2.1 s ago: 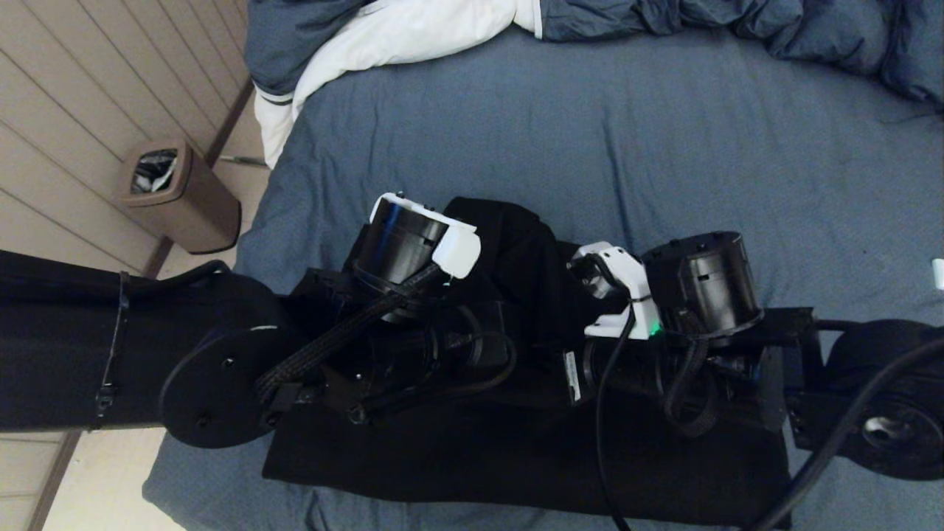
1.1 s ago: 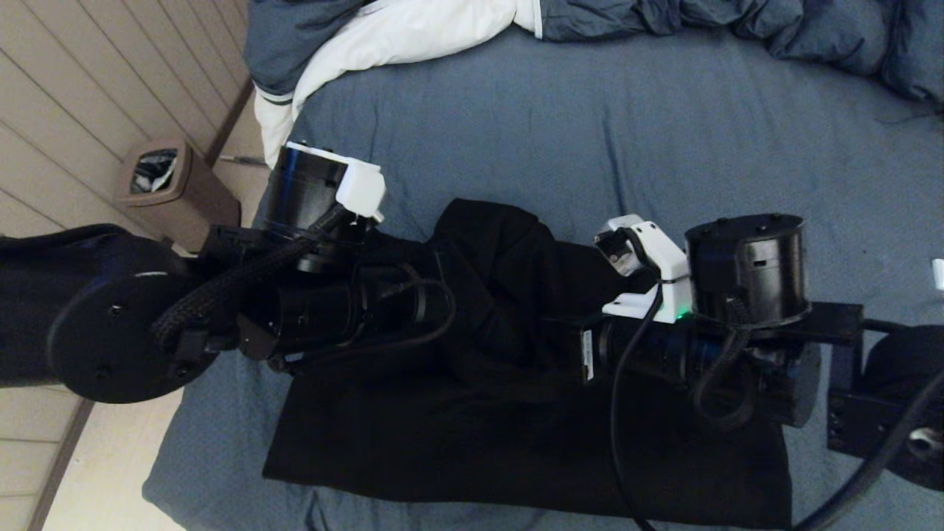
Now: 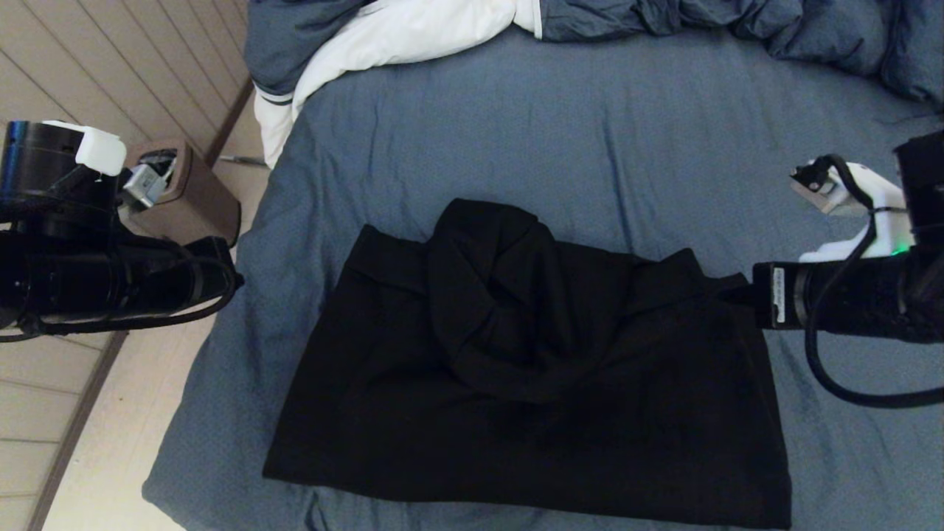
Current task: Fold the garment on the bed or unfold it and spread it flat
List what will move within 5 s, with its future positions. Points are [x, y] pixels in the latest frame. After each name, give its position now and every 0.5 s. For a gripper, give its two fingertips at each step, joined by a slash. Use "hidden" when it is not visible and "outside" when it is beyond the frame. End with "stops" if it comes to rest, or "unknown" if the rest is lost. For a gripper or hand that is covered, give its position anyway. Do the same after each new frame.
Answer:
black hoodie: [531, 375] [531, 375] [531, 375] [531, 375] [531, 375] [531, 375] [532, 374] [532, 373] [569, 371] [653, 374] [671, 367]
robot's left gripper: [239, 284]/[241, 284] [245, 313]/[247, 312] [246, 323]/[247, 322] [248, 326]/[250, 325] [253, 330]/[255, 329] [259, 337]/[261, 337] [261, 344]/[262, 343] stops
robot's right gripper: [727, 295]/[729, 295] [734, 337]/[736, 337] [737, 360]/[779, 358] [758, 391]/[833, 387] [726, 416]/[805, 411] [701, 423]/[779, 417] [684, 423]/[755, 417] [702, 405]/[722, 403] [736, 388]/[742, 388] [838, 384]/[845, 384] [911, 350]/[920, 351]

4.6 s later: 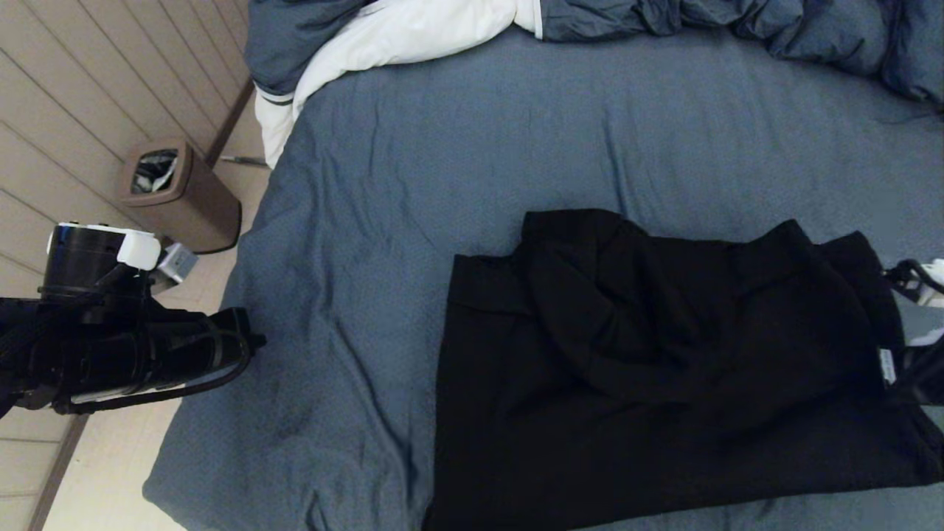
black hoodie: [670, 375] [672, 365] [650, 359] [600, 362] [576, 369] [577, 371] [582, 371] [594, 369] [574, 376] stops
robot's left gripper: [263, 345]/[264, 344] [262, 345]/[264, 345] [262, 344]/[263, 344] [262, 346]/[264, 345] [268, 350]/[269, 350] [269, 352]/[271, 352] [272, 354]/[273, 353] [274, 355]/[275, 354] [274, 355]/[275, 355] [274, 356]/[275, 355] [323, 314]/[324, 314]
robot's right gripper: [864, 383]/[871, 384] [895, 334]/[903, 335] [723, 275]/[728, 275] [559, 314]/[565, 311] [499, 381]/[505, 376] [490, 413]/[522, 381] [495, 379]/[551, 327] [509, 361]/[572, 308] [438, 478]/[504, 394] [453, 488]/[515, 409] [468, 488]/[529, 409]

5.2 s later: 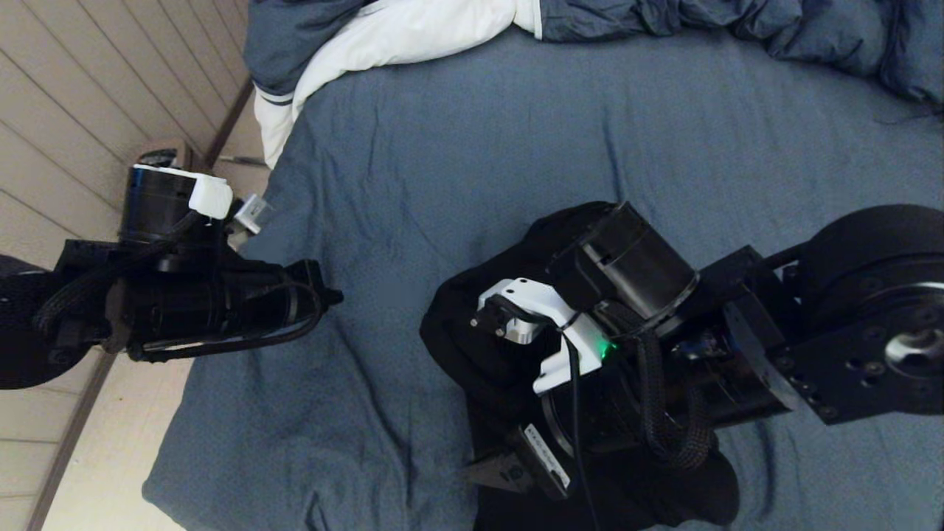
robot's left gripper: [341, 300]/[342, 300] [357, 293]/[358, 293] [395, 270]/[396, 269] [438, 295]/[439, 294] [418, 265]/[419, 264] [460, 340]/[462, 340] [479, 358]/[480, 357] stops
robot's right gripper: [473, 475]/[529, 405] [486, 422]/[493, 415] [491, 425]/[494, 422] [495, 421]/[497, 418] [494, 422]/[497, 420] [495, 416]/[498, 413] [497, 416]/[499, 413] [486, 407]/[512, 382] [475, 390]/[526, 346] [501, 324]/[564, 286] [530, 324]/[596, 288]

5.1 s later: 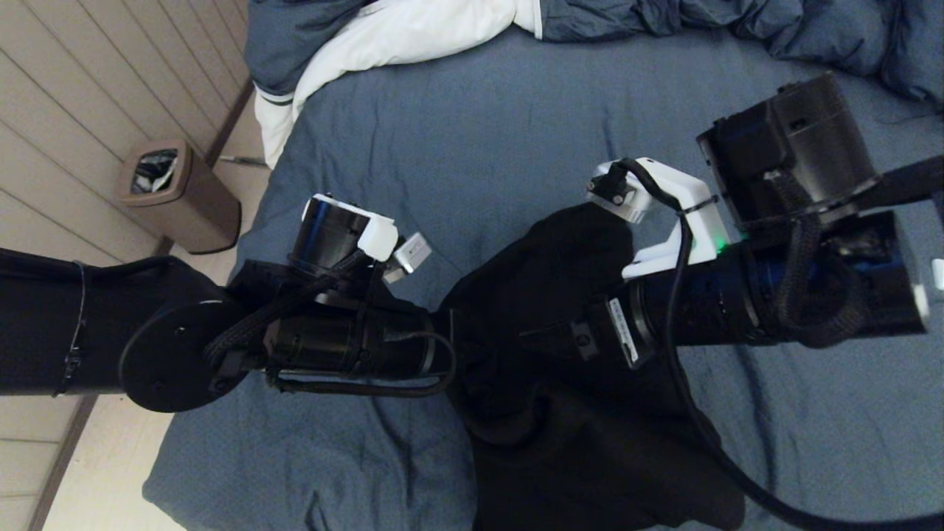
robot's left gripper: [485, 357]/[487, 357] [490, 347]/[492, 346] [492, 342]/[493, 342] [480, 325]/[482, 325] [476, 316]/[477, 315] [470, 292]/[471, 292] [449, 256]/[451, 255] [488, 373]/[490, 373] [522, 514]/[524, 516] [512, 483]/[514, 484] [492, 422]/[494, 422]
robot's right gripper: [528, 339]/[595, 298] [563, 370]/[601, 336] [577, 417]/[579, 415] [582, 512]/[583, 509] outside [580, 496]/[582, 493] [608, 400]/[610, 398] [589, 314]/[591, 313] [566, 288]/[568, 287] [567, 280]/[569, 279] [613, 281]/[615, 280]

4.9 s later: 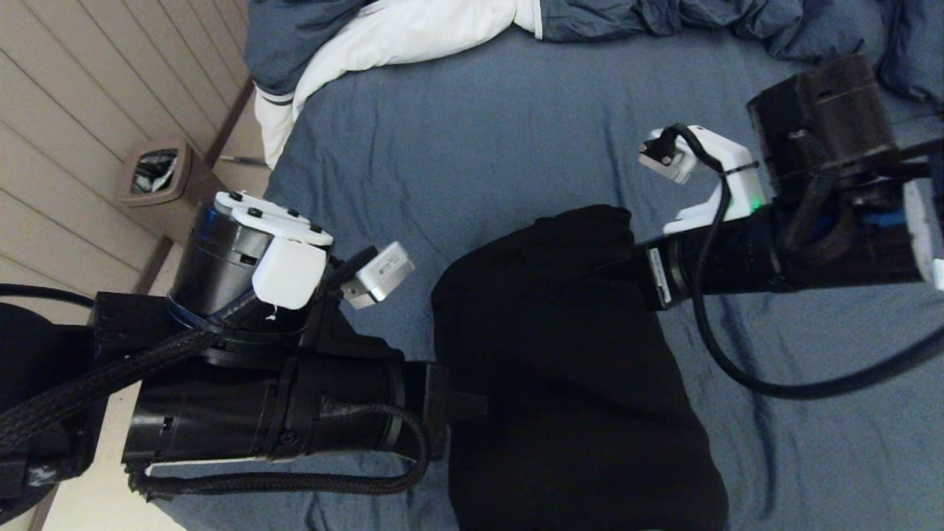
robot's left gripper: [485, 410]/[487, 410] [556, 520]/[558, 521] outside outside outside [509, 398]/[511, 399] [283, 242]/[285, 242] [132, 270]/[134, 270] [61, 404]/[63, 404] outside outside
robot's right gripper: [606, 273]/[608, 272] [639, 346]/[641, 344] [662, 426]/[663, 425] [676, 478]/[677, 476] [663, 475]/[664, 473] [694, 388]/[696, 387] [808, 293]/[811, 292] outside outside outside outside

